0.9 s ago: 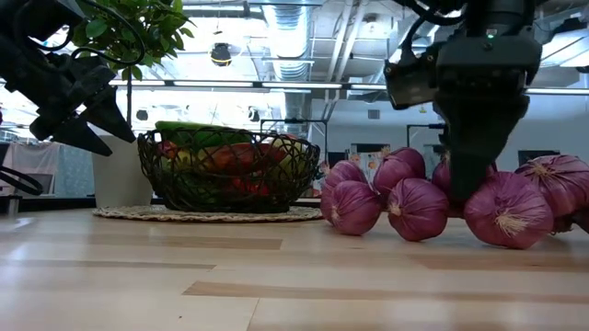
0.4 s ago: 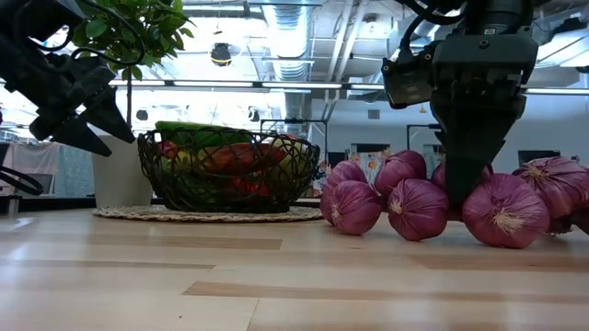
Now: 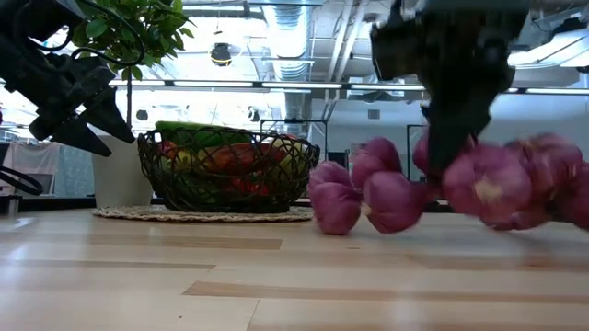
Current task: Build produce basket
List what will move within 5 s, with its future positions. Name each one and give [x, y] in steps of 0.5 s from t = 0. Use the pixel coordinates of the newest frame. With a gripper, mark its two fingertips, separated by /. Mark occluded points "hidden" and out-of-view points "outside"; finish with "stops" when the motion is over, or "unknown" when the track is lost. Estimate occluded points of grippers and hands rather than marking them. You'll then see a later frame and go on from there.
string of red onions: [462, 182] [401, 79] [282, 30] [282, 63] [261, 110] stops
robot's left gripper: [110, 154]/[132, 141] [110, 154]/[132, 141] [110, 154]/[132, 141] [110, 153]/[132, 141] [108, 155]/[131, 143] [108, 155]/[131, 142] [109, 153]/[133, 140] [135, 113]/[148, 91] [144, 72]/[124, 32] [144, 70]/[104, 28] [145, 72]/[105, 33]
robot's right gripper: [436, 174]/[437, 183] [373, 46]/[374, 75] outside/[283, 17] [263, 35]/[274, 47] [231, 89]/[246, 99] [225, 80]/[246, 96] outside outside outside/[436, 30] [477, 20]/[454, 57] [463, 60]/[448, 87]

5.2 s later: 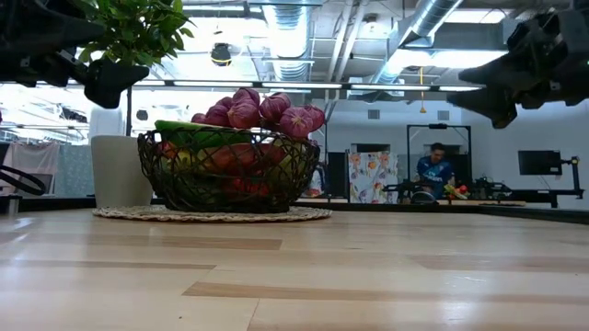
robot's right gripper: [458, 75]/[446, 98] [461, 104]/[452, 128] [464, 119]/[455, 140] stops

